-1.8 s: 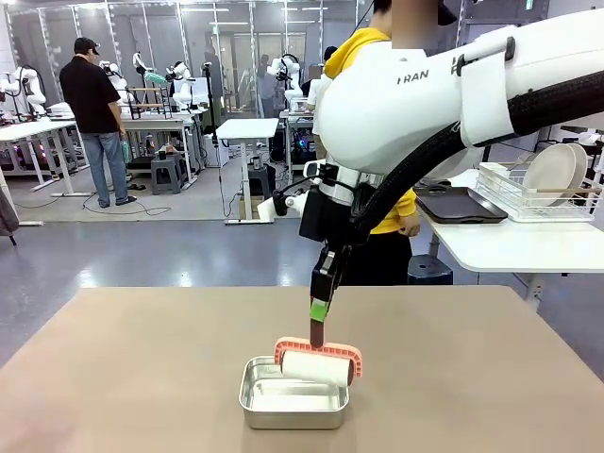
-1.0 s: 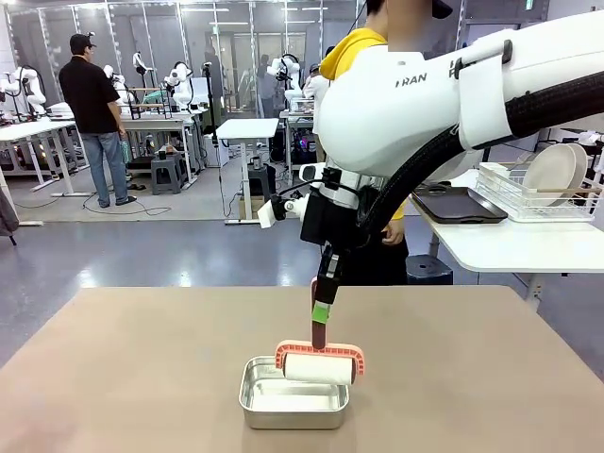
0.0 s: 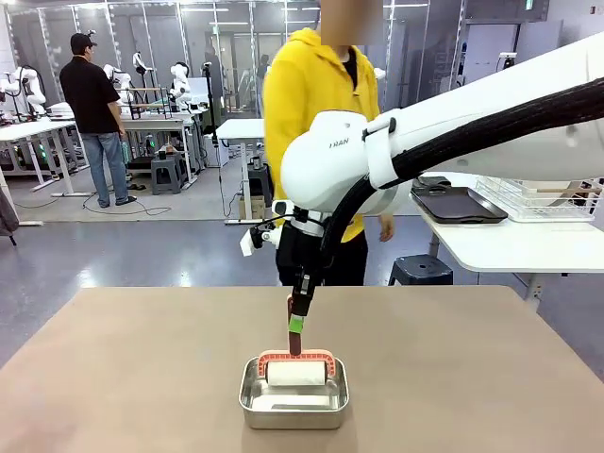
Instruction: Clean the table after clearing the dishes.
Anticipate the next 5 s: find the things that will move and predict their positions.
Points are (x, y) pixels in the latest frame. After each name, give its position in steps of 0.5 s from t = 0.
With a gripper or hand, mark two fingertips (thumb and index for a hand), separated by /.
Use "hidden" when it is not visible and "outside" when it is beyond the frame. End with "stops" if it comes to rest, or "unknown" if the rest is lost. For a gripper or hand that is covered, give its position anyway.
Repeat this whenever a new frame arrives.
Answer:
human hand on the left: outside outside (236, 262)/(237, 266) (245, 266)/(245, 270) (240, 273)/(241, 277) (226, 277)/(227, 280) (226, 279)/(228, 283) stops
human hand on the right: (382, 238)/(385, 242) (365, 250)/(367, 254) (347, 262)/(348, 266) (347, 272)/(348, 276) (351, 276)/(352, 279) (334, 277)/(335, 281) stops
robot's right gripper: (295, 324)/(294, 330) (292, 331)/(290, 336) (292, 333)/(291, 339) (293, 332)/(291, 339) (297, 315)/(294, 331) (299, 301)/(293, 326) stops

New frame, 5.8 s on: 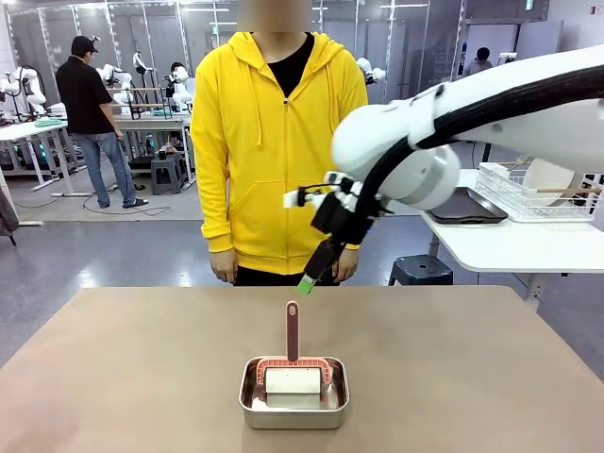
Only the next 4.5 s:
robot's right gripper: (320, 278)/(303, 289) (393, 281)/(389, 258) (467, 288)/(473, 256) (547, 302)/(554, 268) (558, 309)/(569, 274) (560, 304)/(571, 270) (561, 305)/(571, 271) outside outside outside

